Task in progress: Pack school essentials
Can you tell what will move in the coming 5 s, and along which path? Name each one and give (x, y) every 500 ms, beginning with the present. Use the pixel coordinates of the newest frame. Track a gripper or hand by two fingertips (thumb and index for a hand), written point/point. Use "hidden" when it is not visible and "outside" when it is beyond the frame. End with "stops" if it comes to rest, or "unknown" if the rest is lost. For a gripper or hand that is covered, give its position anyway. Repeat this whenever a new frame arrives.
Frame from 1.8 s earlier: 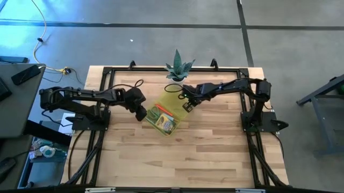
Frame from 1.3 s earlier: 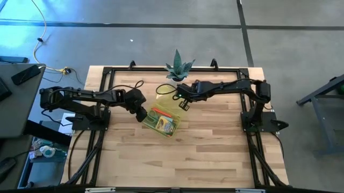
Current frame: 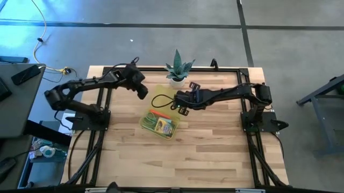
translucent green pencil box: (163, 113) (164, 113) (164, 114) (164, 114) (165, 115) (165, 115) (165, 115) (165, 115) (165, 116) (165, 119) (164, 120)
yellow crayon pack: (164, 127) (166, 127) (168, 128) (169, 129) (169, 129) (169, 129) (169, 129) (169, 128) (171, 125) (172, 122) (172, 121)
robot's left gripper: (145, 88)/(146, 89) (152, 89)/(152, 90) (155, 94)/(155, 95) (155, 95)/(155, 96) (155, 95)/(155, 96) (155, 95)/(155, 96) (155, 95)/(155, 96) (155, 95)/(155, 96) (156, 97)/(156, 98) (155, 105)/(154, 106) (155, 111)/(154, 113)
robot's right gripper: (185, 96)/(185, 96) (183, 97)/(183, 97) (182, 95)/(182, 95) (181, 96)/(181, 95) (176, 100)/(178, 95) (171, 136)/(172, 131) (168, 145)/(168, 145) (168, 143)/(168, 143) (169, 138)/(169, 138) (169, 133)/(169, 133) (169, 135)/(169, 135)

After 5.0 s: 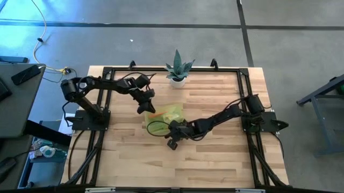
robot's left gripper: (155, 111)/(154, 113) (155, 115)/(155, 116) (155, 115)/(155, 116) (155, 115)/(155, 116) (155, 111)/(155, 112) (154, 113)/(153, 114) (152, 120)/(152, 121) (152, 120)/(152, 122) (152, 119)/(152, 121) (152, 120)/(152, 122) (155, 118)/(155, 120)
robot's right gripper: (169, 135)/(169, 135) (171, 137)/(171, 137) (174, 132)/(174, 132) (171, 118)/(171, 118) (172, 120)/(172, 120) (172, 119)/(172, 119) (172, 119)/(172, 119) (172, 121)/(172, 121) (172, 126)/(172, 126) (173, 125)/(173, 125) (172, 119)/(172, 119)

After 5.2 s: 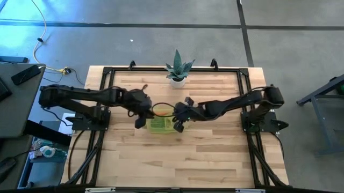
human hand: outside outside outside outside outside outside outside outside (10, 183)/(1, 176) (11, 176)/(1, 168) (11, 173)/(1, 164)
robot's left gripper: (154, 116)/(154, 118) (146, 110)/(146, 112) (139, 112)/(138, 114) (136, 115)/(136, 117) stops
robot's right gripper: (173, 114)/(173, 114) (185, 99)/(185, 99) (207, 96)/(207, 96) (219, 94)/(219, 94) (216, 102)/(216, 102) (212, 108)/(212, 108) stops

